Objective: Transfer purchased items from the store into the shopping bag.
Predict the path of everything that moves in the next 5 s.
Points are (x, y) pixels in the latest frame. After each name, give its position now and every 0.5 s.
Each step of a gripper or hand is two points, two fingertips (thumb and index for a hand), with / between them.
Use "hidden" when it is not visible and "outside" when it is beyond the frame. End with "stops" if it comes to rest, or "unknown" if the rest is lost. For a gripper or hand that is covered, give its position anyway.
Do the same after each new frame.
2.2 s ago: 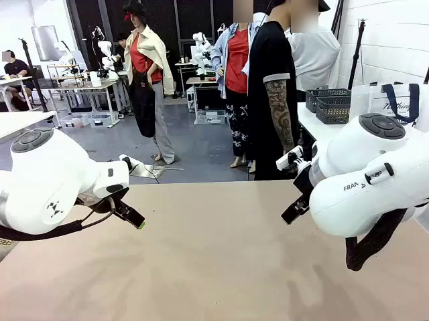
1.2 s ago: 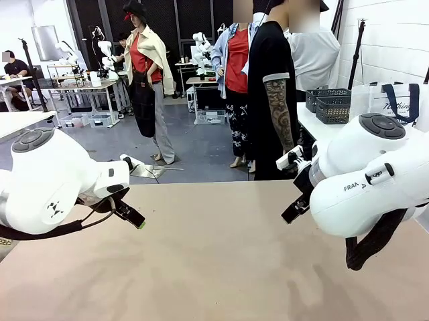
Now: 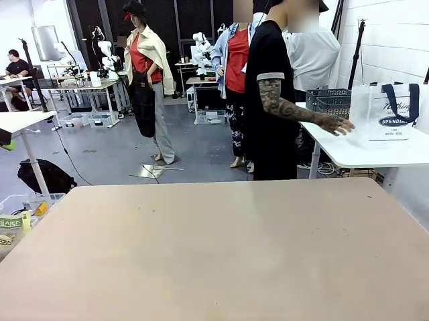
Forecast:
white shopping bag with blue handles: (389, 114) (388, 114) (363, 111) (332, 106) (295, 105) (236, 131) (215, 179) (216, 199) stops
hand on the left: (349, 122)/(355, 128) (352, 117)/(354, 123) (325, 112)/(328, 118) (291, 105)/(295, 111) (253, 102)/(258, 108) (206, 118)/(208, 126) (196, 146)/(193, 155) outside outside outside outside
hand on the right: outside outside outside outside (289, 158)/(294, 163) (269, 169)/(274, 172) (267, 175)/(272, 178) (271, 179)/(276, 183) (265, 181)/(270, 186) (261, 180)/(266, 185) (258, 179)/(262, 184)
robot's left gripper: (11, 147)/outside (17, 144)/outside (17, 144)/outside (17, 144)/outside (17, 144)/outside (17, 144)/outside (17, 144)/outside (17, 144)/outside (17, 144)/outside (17, 144)/outside (20, 142)/outside

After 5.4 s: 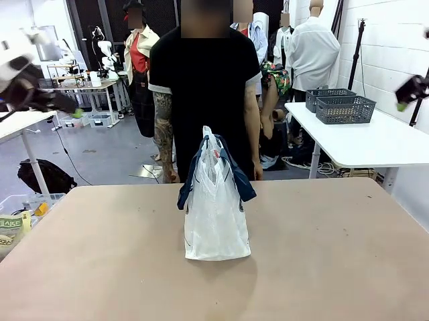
white shopping bag with blue handles: (216, 201) (216, 201) (216, 201) (216, 201) (216, 201) (216, 201) (215, 201) (215, 201) (215, 200) (213, 198) (205, 191)
dark gray plastic basket: (345, 110) (345, 110) (345, 110) (345, 110) (345, 110) (345, 109) (344, 108) (339, 109) (317, 118) (297, 135) (306, 159)
brown spiral notebook: hidden hidden hidden hidden hidden hidden hidden hidden hidden (298, 133) (305, 158)
hand on the left: (176, 177)/(172, 184) (200, 181)/(198, 187) (260, 173)/(256, 178) (298, 142)/(297, 149) (336, 112)/(339, 120) (349, 99)/(355, 109) (346, 99)/(353, 110) (337, 101)/(346, 113) (301, 113)/(309, 124) (270, 126)/(273, 142) (273, 140)/(272, 164)
hand on the right: (255, 178)/(259, 183) (259, 167)/(261, 171) outside outside (323, 89)/(328, 90) (324, 89)/(329, 91) (325, 89)/(331, 91) (325, 91)/(331, 94) (317, 101)/(324, 104) (306, 117)/(313, 117) (322, 140)/(332, 141)
robot's left gripper: (83, 114)/(52, 108) (151, 108)/(124, 106) (163, 110)/(136, 110) (202, 132)/(177, 134) (201, 140)/(177, 142) (208, 136)/(184, 139) (210, 148)/(187, 149) (211, 147)/(188, 148) (211, 148)/(190, 149) (206, 151)/(195, 152) (184, 146)/(184, 146)
robot's right gripper: outside/(393, 104) (336, 98)/(304, 111) (327, 99)/(295, 112) (268, 108)/(236, 115) (243, 125)/(213, 130) (238, 136)/(208, 136) (238, 142)/(209, 142) (240, 148)/(211, 149) (235, 153)/(213, 154) (228, 155)/(220, 155) (229, 153)/(229, 153)

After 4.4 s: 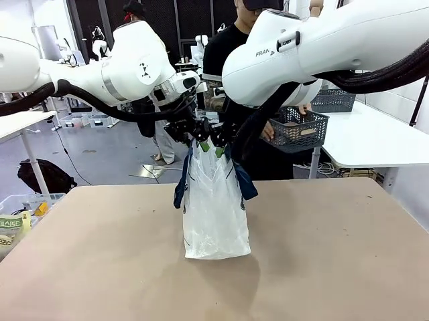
white shopping bag with blue handles: (214, 199) (207, 193) (197, 191) (192, 196) stops
dark gray plastic basket: (296, 130) (304, 154) (314, 185) (318, 204) (319, 207) stops
brown spiral notebook: (297, 128) (304, 153) (313, 184) (317, 203) (318, 207) (318, 207) (318, 207) (310, 205) (268, 196) (226, 187) (193, 189)
hand on the left: (269, 123)/(273, 137) (272, 137)/(272, 160) (277, 162)/(274, 185) (278, 181)/(275, 202) (254, 175)/(249, 179) outside (276, 161)/(269, 172) (296, 190)/(286, 203) (256, 174)/(247, 187) (217, 158)/(208, 171) (186, 145)/(177, 159)
hand on the right: (302, 112)/(310, 112) (319, 135)/(328, 137) (335, 164)/(347, 166) (340, 180)/(353, 183) (331, 158)/(339, 163) (316, 162)/(322, 168) (312, 162)/(318, 168) (307, 162)/(312, 169) (303, 165)/(308, 171) (298, 168)/(303, 174) (295, 170)/(300, 176)
robot's left gripper: (207, 151)/(195, 151) (192, 148)/(190, 148) (152, 150)/(151, 150) (139, 160)/(139, 160) stops
robot's right gripper: (229, 155)/(218, 155) (228, 154)/(227, 154) (235, 152)/(234, 152) stops

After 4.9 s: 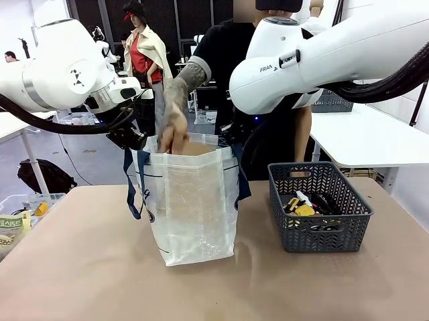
brown spiral notebook: (192, 179) (194, 219) stops
black stapler: (326, 204) (326, 204) (326, 204) (326, 196) (324, 158) (323, 136) (321, 137) (310, 145) (266, 177) (222, 209) (186, 234)
yellow and black utility knife: (291, 206) (291, 206) (291, 206) (291, 206) (291, 206) (296, 193) (307, 160) (307, 140) (261, 172) (215, 203) (178, 229)
hand on the left: (186, 146)/(176, 159) (205, 146)/(196, 158) (283, 159)/(278, 165) (321, 191)/(318, 198) (315, 159)/(311, 168) (312, 139)/(307, 150) (314, 137)/(307, 148) (307, 137)/(299, 148) (264, 149)/(256, 159) (222, 162)/(213, 171) (196, 174)/(187, 182)
hand on the right: (295, 170)/(300, 176) (297, 168)/(301, 176) (305, 164)/(308, 173) (314, 156)/(320, 159) (323, 139)/(324, 152) (329, 128)/(326, 147) (330, 126)/(325, 148) (330, 124)/(323, 148) (328, 122)/(320, 144) (326, 120)/(317, 140) (325, 120)/(316, 137)

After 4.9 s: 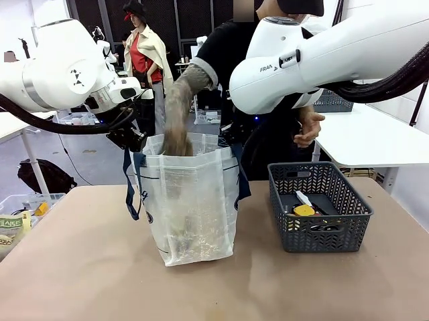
white marker with blue tip: (304, 199) (312, 178) (319, 157) (325, 140) (322, 141) (321, 141) (324, 140) (325, 140) (312, 139) (282, 134) (236, 129)
clear tape dispenser: (292, 217) (292, 217) (292, 217) (293, 211) (304, 169) (321, 133) (323, 133) (323, 133) (308, 134) (277, 134) (231, 131)
black and white pen: (322, 212) (324, 212) (326, 211) (327, 211) (327, 211) (327, 211) (328, 211) (319, 174) (309, 136) hidden hidden
hand on the left: (188, 172)/(178, 180) (231, 182)/(221, 190) (273, 192)/(264, 201) (308, 197)/(298, 206) (314, 166)/(308, 175) (328, 174)/(326, 184) (327, 209)/(334, 215) (318, 176)/(327, 184) (302, 140)/(303, 150) (276, 136)/(273, 145) (235, 131)/(230, 141)
hand on the right: (324, 118)/(314, 136) (326, 125)/(320, 140) (328, 131)/(326, 145) (329, 136)/(330, 148) (329, 130)/(327, 148) (329, 122)/(328, 147) (330, 122)/(332, 146) (329, 122)/(332, 146) (316, 125)/(321, 148) (287, 133)/(294, 154) (282, 137)/(284, 154)

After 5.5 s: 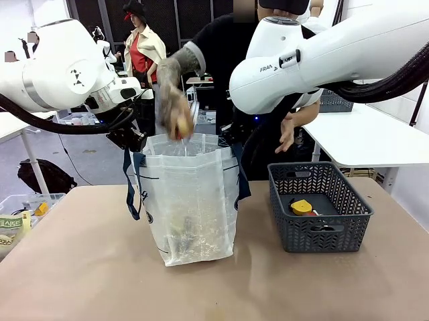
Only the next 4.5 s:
clear tape dispenser: (182, 127) (184, 191) (186, 229) stops
black-handled scissors: (319, 227) (319, 227) (319, 227) (319, 227) (325, 170) (328, 136) (325, 140) (324, 142) (328, 143) (335, 142)
yellow tape measure: (301, 207) (301, 207) (301, 207) hidden (300, 207) (300, 207) (300, 180) (304, 151) (309, 137) (315, 134)
hand on the left: (190, 125)/(183, 137) (213, 108)/(208, 117) (258, 138)/(253, 146) (318, 217)/(313, 229) (319, 169)/(317, 181) (313, 177)/(312, 189) (309, 177)/(301, 193) (312, 148)/(305, 167) (319, 163)/(316, 176) (328, 212)/(322, 220)
hand on the right: (282, 139)/(278, 152) (302, 130)/(296, 145) (319, 123)/(314, 139) (326, 124)/(326, 135) (326, 129)/(329, 142) (327, 134)/(328, 147) (325, 136)/(325, 150) (323, 135)/(324, 151) (326, 134)/(327, 150) (332, 132)/(336, 149)

